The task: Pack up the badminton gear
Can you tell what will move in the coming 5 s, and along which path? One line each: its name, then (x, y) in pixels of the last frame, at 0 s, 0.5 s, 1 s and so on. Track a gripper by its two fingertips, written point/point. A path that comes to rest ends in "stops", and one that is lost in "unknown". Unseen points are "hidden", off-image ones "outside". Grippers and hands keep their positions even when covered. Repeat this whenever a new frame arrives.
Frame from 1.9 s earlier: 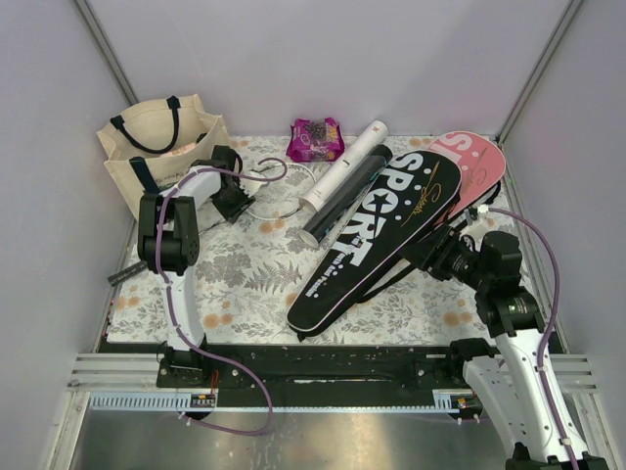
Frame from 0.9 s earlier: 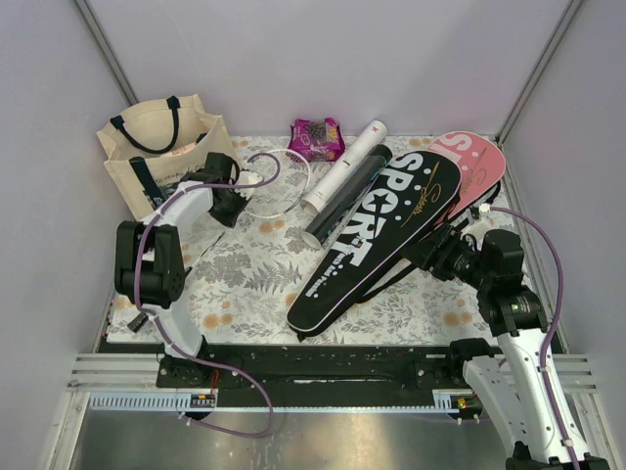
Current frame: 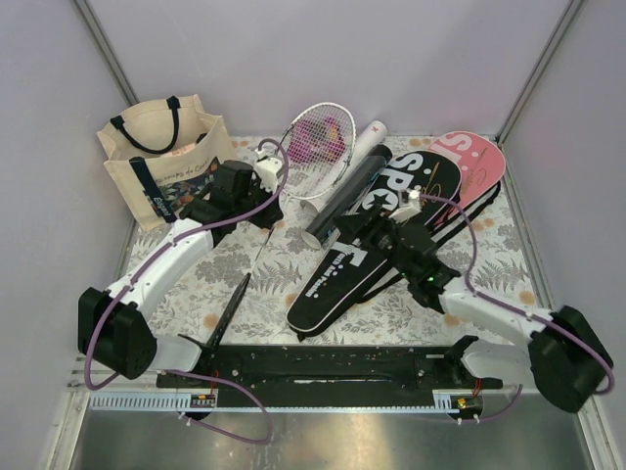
white badminton racket: (275, 224) (285, 223) (293, 219) (339, 210) (380, 234) (411, 277) (420, 320) (414, 332) (407, 331) (400, 329) (398, 323)
robot's left gripper: (282, 215)/(282, 215) (291, 218)/(291, 218) (300, 216)/(300, 216) (287, 208)/(310, 227) (273, 207)/(298, 225) (306, 238)/(322, 256) (349, 270)/(360, 291) (354, 283)/(360, 297) (358, 284)/(358, 284) (360, 281)/(360, 281) (363, 281)/(363, 281)
robot's right gripper: (334, 217)/(349, 221) (299, 194)/(314, 197) (297, 193)/(300, 194) (338, 180)/(340, 182) (398, 169)/(398, 173) (422, 231)/(424, 234) (431, 278)/(433, 282) (428, 287)/(430, 291) (422, 286)/(424, 290) (412, 284)/(413, 288) (406, 273)/(406, 276)

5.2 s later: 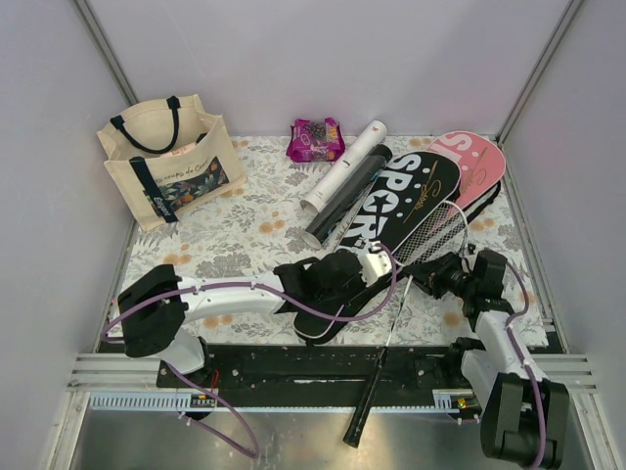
white badminton racket: (397, 320) (395, 293) (391, 273) (389, 261) (388, 259) (387, 258) (387, 258) hidden hidden hidden hidden
black SPORT racket cover: (379, 238) (380, 241) (383, 244) (382, 242) (382, 241) (382, 242) (381, 245) (380, 250) (381, 252) stops
robot's left gripper: (364, 283)/(364, 283) (368, 289)/(368, 289) (366, 297)/(366, 297) (364, 298)/(366, 302) (352, 300)/(363, 317) (352, 301)/(352, 301) (354, 306)/(354, 306) (356, 309)/(356, 309) (359, 315)/(359, 315) (362, 314)/(362, 314) (361, 316)/(365, 322)
robot's right gripper: (404, 267)/(405, 271) (404, 245)/(405, 248) (397, 227)/(398, 230) (392, 220)/(393, 223) (391, 219)/(392, 223) (392, 218)/(392, 221) (392, 214)/(393, 217) (385, 212)/(386, 215) (388, 216)/(388, 218) (387, 215)/(388, 218) (386, 217)/(388, 223)

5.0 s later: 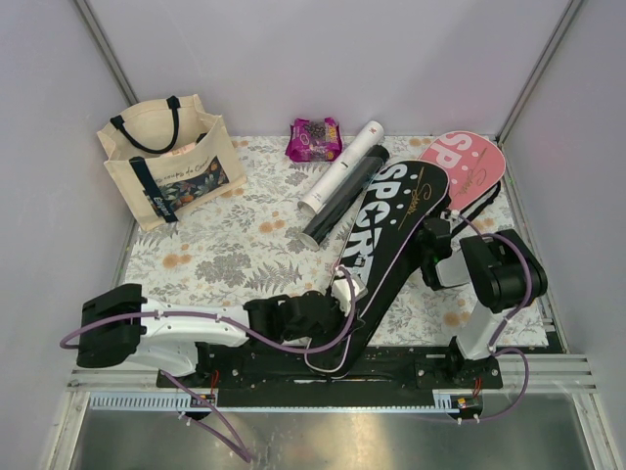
black SPORT racket cover: (380, 257) (380, 257) (380, 257) (380, 256) (380, 256) (380, 257) (380, 258) (381, 252) (379, 245) (368, 243) (356, 246)
robot's left gripper: (360, 316)/(364, 322) (360, 313)/(367, 323) (356, 309)/(365, 319) (351, 311)/(363, 326) (348, 311)/(364, 331) (337, 292)/(359, 319) (325, 272)/(340, 301) (364, 284)/(371, 319) (369, 290)/(369, 291) (350, 271)/(350, 271) (343, 265)/(343, 265)
robot's right gripper: (386, 217)/(387, 221) (389, 236)/(396, 250) (418, 250)/(429, 267) (415, 243)/(432, 263) (407, 245)/(419, 260) (412, 247)/(412, 247) (412, 232)/(412, 232) (411, 226)/(411, 226) (410, 222)/(410, 223) (411, 212)/(424, 231) (437, 192)/(457, 201)

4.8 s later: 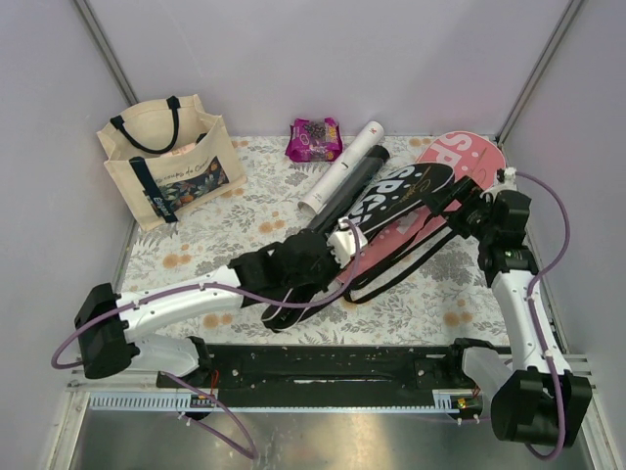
black SPORT racket cover: (359, 243) (350, 250) (347, 253) (346, 254) stops
robot's left gripper: (346, 267)/(346, 267) (339, 268)/(339, 268) (334, 276)/(334, 276) (334, 281)/(334, 281) (334, 276)/(334, 276) (330, 271)/(330, 271) (329, 272)/(329, 272) (327, 270)/(327, 270) (327, 272)/(327, 272) (330, 276)/(330, 276) (332, 275)/(332, 275)
robot's right gripper: (424, 196)/(443, 212) (438, 192)/(457, 201) (418, 194)/(422, 201) (393, 162)/(393, 168) (390, 173)/(407, 184) (423, 175)/(443, 177) (431, 200)/(450, 189) (430, 199)/(444, 187) (430, 190)/(443, 176) stops

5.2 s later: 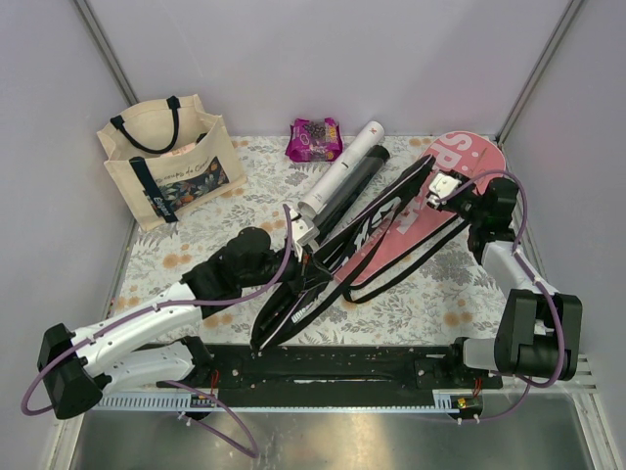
robot's right gripper: (429, 185)/(439, 171) (427, 181)/(436, 167) (430, 175)/(430, 175) (426, 177)/(426, 177) (410, 195)/(410, 195) (428, 184)/(430, 183) (449, 193)/(462, 185) (438, 184)/(452, 172) (434, 179)/(447, 165) (429, 180)/(438, 167) (428, 179)/(435, 169)

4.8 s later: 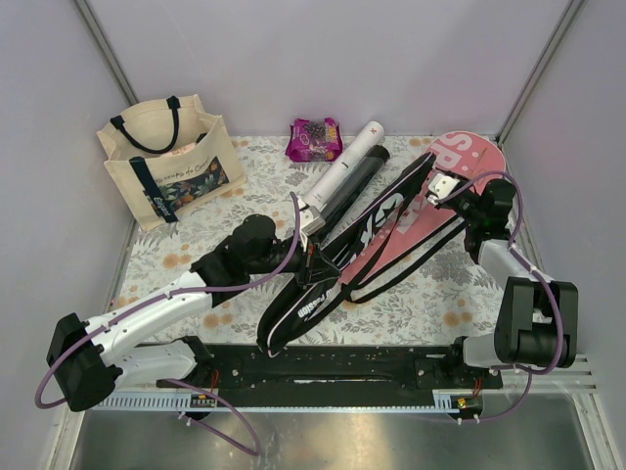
robot's right gripper: (428, 178)/(435, 168) (427, 180)/(432, 171) (428, 171)/(428, 171) (423, 174)/(423, 174) (407, 197)/(407, 197) (413, 207)/(415, 205) (429, 190)/(437, 191) (411, 185)/(420, 187) (411, 180)/(417, 178) (414, 174)/(414, 174) (406, 190)/(406, 190)

